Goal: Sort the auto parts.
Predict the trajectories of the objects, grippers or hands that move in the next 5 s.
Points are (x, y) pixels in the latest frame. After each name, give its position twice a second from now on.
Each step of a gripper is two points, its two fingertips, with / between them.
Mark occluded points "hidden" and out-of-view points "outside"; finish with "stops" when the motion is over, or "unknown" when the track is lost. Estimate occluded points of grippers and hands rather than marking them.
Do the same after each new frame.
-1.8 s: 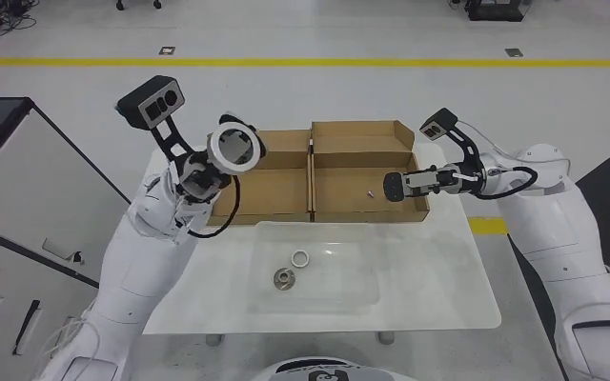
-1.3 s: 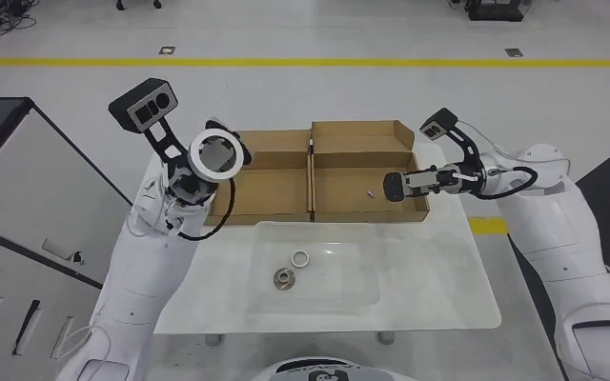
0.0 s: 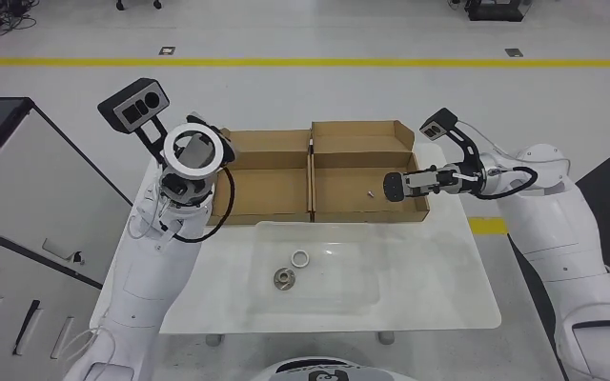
white ring: (193, 150) (233, 128) (270, 101) (298, 122) (290, 144) (283, 164) (277, 173) (275, 181) (275, 187) (275, 191) (277, 194)
robot's left gripper: (213, 132)/(212, 133) (246, 116)/(245, 116) (276, 81)/(276, 81) (302, 125)/(302, 125) (300, 152)/(300, 152) (282, 156)/(283, 157) (274, 167)/(274, 168) (270, 176)/(270, 176) (272, 183)/(273, 183) (275, 188)/(275, 188) (275, 189)/(276, 189)

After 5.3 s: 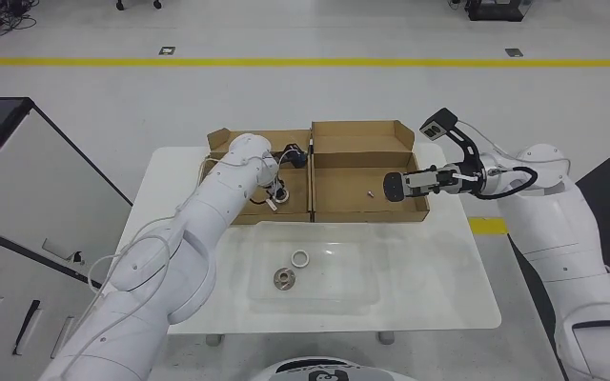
robot's left gripper: (277, 191)/(277, 191) (279, 193)/(280, 194) (267, 169)/(292, 200) (261, 142)/(288, 177) (276, 139)/(293, 182) (283, 159)/(301, 210) (291, 179)/(309, 230) (295, 211)/(299, 269) (292, 228)/(293, 273) (298, 238)/(299, 264) (300, 240)/(301, 264)

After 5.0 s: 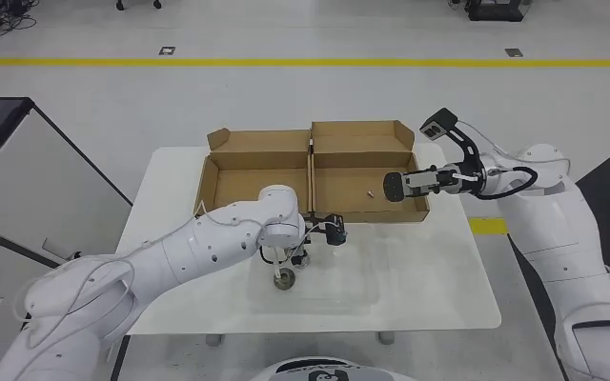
white ring: (301, 259) (300, 259) (303, 263) (303, 265) (303, 265) (303, 264) (307, 256) (316, 244) (316, 223) (308, 186) (308, 159)
robot's left gripper: (300, 240)/(301, 264) (300, 242)/(301, 263) (302, 248)/(303, 269) (301, 246)/(302, 267) (300, 248)/(301, 268) (300, 250)/(301, 268) (303, 251)/(303, 252) (320, 231)/(320, 232) (312, 212)/(312, 213) (316, 176)/(316, 177) (314, 162)/(314, 162)

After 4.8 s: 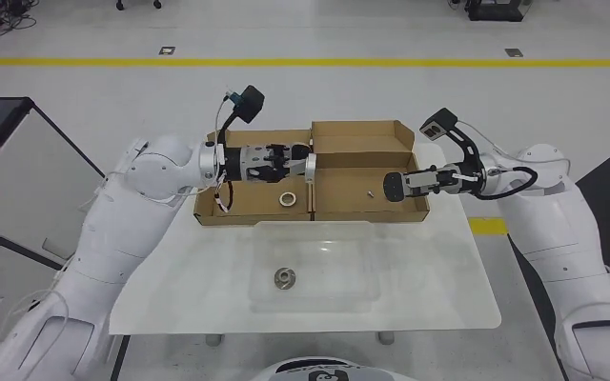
white ring: (311, 168) (304, 147) (274, 125) (243, 103) (221, 94) (213, 99) (208, 100) (203, 102) (206, 96) (242, 95) (271, 111)
robot's left gripper: (314, 162)/(314, 162) (310, 140)/(310, 140) (244, 84)/(243, 84) (192, 58)/(191, 58) (263, 88)/(263, 88) (198, 74)/(197, 75) (236, 91)/(235, 92) (226, 89)/(225, 89) (216, 82)/(215, 83) (255, 89)/(255, 89) (280, 101)/(280, 101)

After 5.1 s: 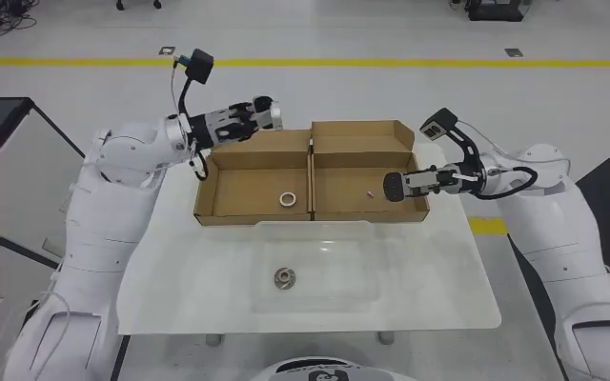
white ring: (276, 115) (272, 159) (270, 169) (269, 171) (269, 169) (263, 174) (256, 183) (256, 187) stops
robot's left gripper: (279, 111)/(279, 111) (269, 153)/(269, 153) (269, 162)/(270, 162) (268, 169)/(268, 169) (267, 161)/(267, 162) (257, 168)/(257, 169) (253, 178)/(253, 178) (251, 180)/(255, 186) (239, 156)/(261, 189) (250, 137)/(269, 176) (260, 139)/(275, 180)

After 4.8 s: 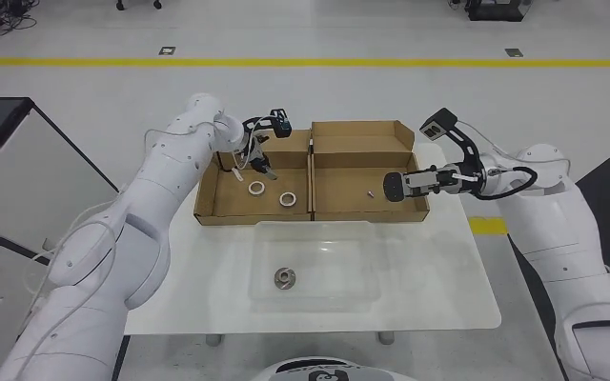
robot's left gripper: (260, 139)/(275, 180) (261, 138)/(275, 180) (289, 158)/(290, 207) (295, 190)/(292, 247) (290, 204)/(284, 261) (286, 225)/(281, 282) (285, 228)/(283, 286) (287, 238)/(286, 296) (288, 257)/(288, 293) (284, 258)/(286, 296) (284, 265)/(285, 291)

